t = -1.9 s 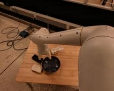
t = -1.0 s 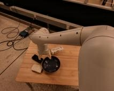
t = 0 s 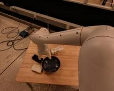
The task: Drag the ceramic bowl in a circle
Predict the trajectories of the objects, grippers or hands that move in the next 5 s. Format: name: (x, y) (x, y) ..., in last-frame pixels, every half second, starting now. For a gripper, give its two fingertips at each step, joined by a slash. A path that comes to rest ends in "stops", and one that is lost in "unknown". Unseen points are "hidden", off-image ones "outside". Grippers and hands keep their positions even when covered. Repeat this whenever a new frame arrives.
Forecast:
black ceramic bowl: (51, 64) (51, 64) (51, 64) (51, 64) (51, 64) (51, 64) (53, 65) (57, 65) (62, 66) (69, 64) (69, 60)
robot's right gripper: (40, 60)/(51, 58) (40, 60)/(51, 58) (43, 61)/(54, 60) (50, 65)/(60, 66) (54, 67)/(64, 68) (56, 67)/(63, 68) (60, 67)/(61, 67) (64, 69)/(65, 69) (71, 70)/(71, 71) (77, 70)/(77, 70) (77, 65)/(78, 65)

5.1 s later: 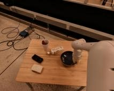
black ceramic bowl: (69, 59) (59, 58) (56, 63) (57, 68) (67, 71) (74, 73) (72, 67) (71, 61) (66, 58) (57, 58) (52, 63)
robot's right gripper: (76, 64)/(77, 64) (67, 62)/(67, 62) (60, 66)/(61, 66) (65, 73)/(66, 73) (74, 79)/(75, 79) (85, 80)/(86, 80) (86, 73)/(87, 73) (81, 65)/(82, 65) (74, 61)/(75, 61) (65, 59)/(65, 59) (58, 63)/(58, 64)

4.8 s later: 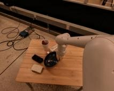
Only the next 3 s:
black ceramic bowl: (51, 60) (53, 67) (55, 72) (62, 71) (65, 67) (66, 66) (66, 65)
beige sponge: (37, 69) (36, 69) (35, 70) stops
robot's right gripper: (60, 61)/(61, 61) (58, 69)/(59, 69) (65, 75)/(66, 75) (72, 74)/(73, 75) (74, 72)/(77, 74) (70, 69)/(77, 74) (70, 69)/(77, 74)

